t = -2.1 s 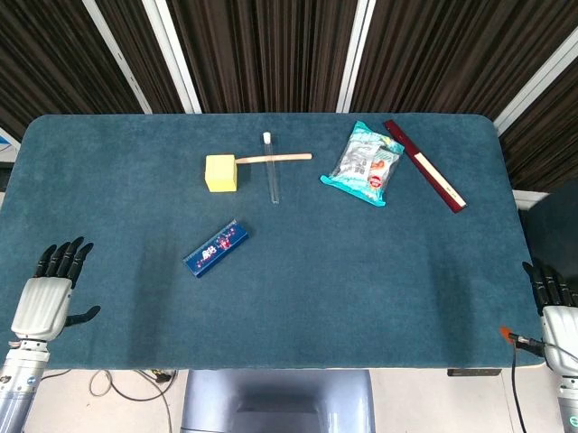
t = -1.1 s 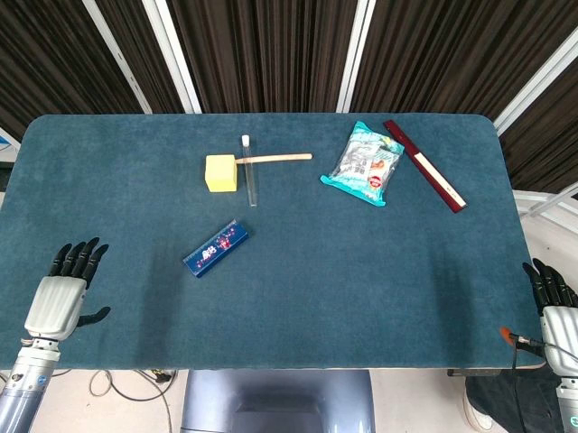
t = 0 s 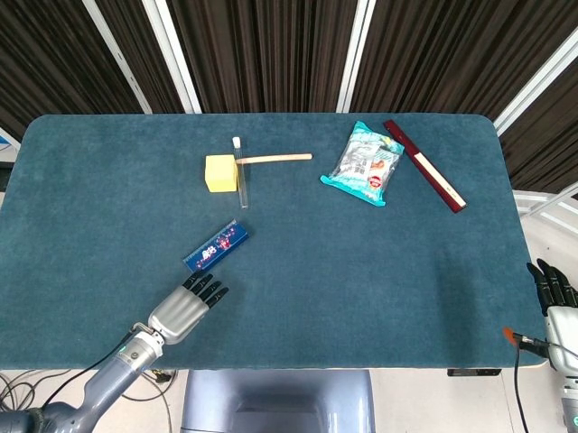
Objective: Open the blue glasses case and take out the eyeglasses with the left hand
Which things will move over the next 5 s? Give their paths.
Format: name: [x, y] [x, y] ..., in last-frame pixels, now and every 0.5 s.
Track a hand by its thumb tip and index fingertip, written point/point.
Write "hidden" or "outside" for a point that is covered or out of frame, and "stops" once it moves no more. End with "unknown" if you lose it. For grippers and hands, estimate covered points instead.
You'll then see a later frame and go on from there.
left robot hand: [206, 309]/[227, 289] [190, 292]/[208, 270] [167, 294]/[186, 261] [168, 286]/[182, 240] [184, 273]/[192, 225] [190, 263]/[197, 220] [192, 260]/[199, 219] [194, 259]/[201, 219] [193, 257]/[200, 218] [194, 253]/[201, 215] [193, 241]/[199, 207]

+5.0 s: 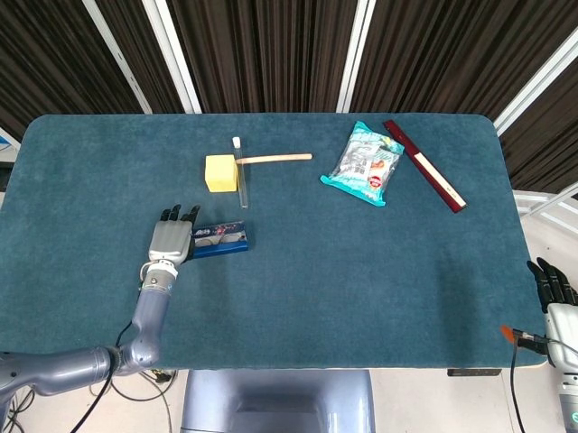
blue glasses case: [213, 240] [214, 230] [214, 230] [214, 230] [214, 230] [211, 231] [193, 259] [201, 280] [204, 284] [206, 285] [211, 290]
thin-framed eyeglasses: [217, 242] [217, 242] [217, 242] [217, 242] [217, 242] [215, 243] [202, 258] [210, 269] stops
left robot hand: [193, 241]/[199, 207] [182, 215]/[180, 178] [173, 241]/[177, 197] [172, 271]/[176, 235] [175, 277]/[182, 242] [175, 280]/[182, 247] [199, 306]/[208, 275] [226, 308]/[236, 275] [217, 287]/[230, 243] [195, 279]/[203, 239] [180, 281]/[185, 250]

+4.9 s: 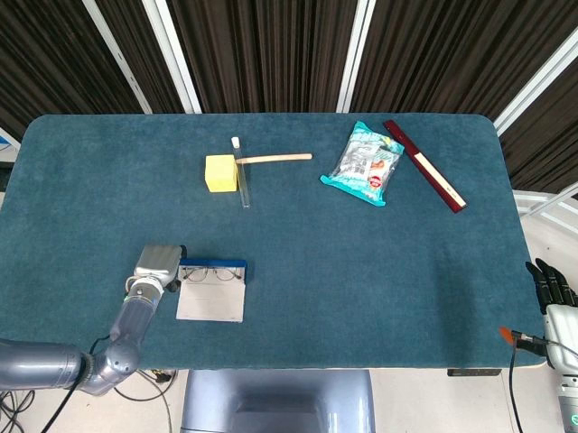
blue glasses case: [211, 290] [211, 290] [211, 290] [211, 290] [211, 290] [207, 288] [187, 274] [154, 266] [149, 268] [145, 262] [143, 259]
thin-framed eyeglasses: [212, 273] [212, 273] [212, 273] [212, 273] [212, 273] [208, 271] [187, 257] [154, 250] [149, 253] [145, 248] [143, 249]
left robot hand: [180, 282]/[184, 251] [182, 275]/[186, 249] [206, 270]/[210, 252] [210, 268]/[214, 252] [212, 268]/[216, 255] [209, 266]/[212, 252] [186, 254]/[188, 239] [152, 246]/[154, 231] [148, 248]/[152, 233] [146, 244]/[152, 224] [144, 241]/[149, 221]

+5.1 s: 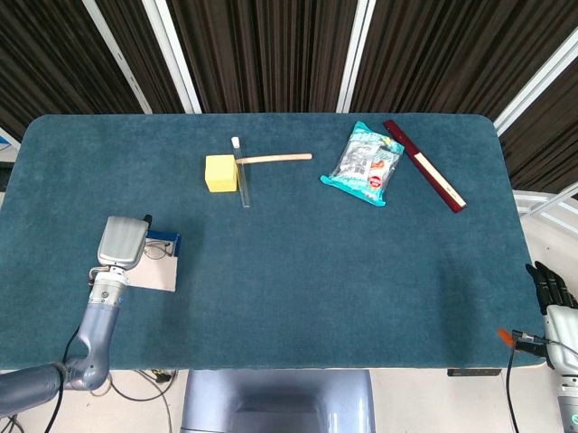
thin-framed eyeglasses: [143, 249] [142, 290] [143, 290] [143, 290] [143, 290] [143, 290] [145, 290] [149, 290] [194, 283] [227, 279] [235, 274]
left robot hand: [144, 241]/[149, 221] [146, 245]/[151, 225] [151, 255]/[153, 227] [143, 274]/[144, 257] [135, 290]/[136, 279] [139, 291]/[140, 282] [144, 290]/[146, 281] [148, 288]/[150, 280] [194, 283]/[197, 274] [224, 281]/[227, 265] [205, 281]/[210, 245]

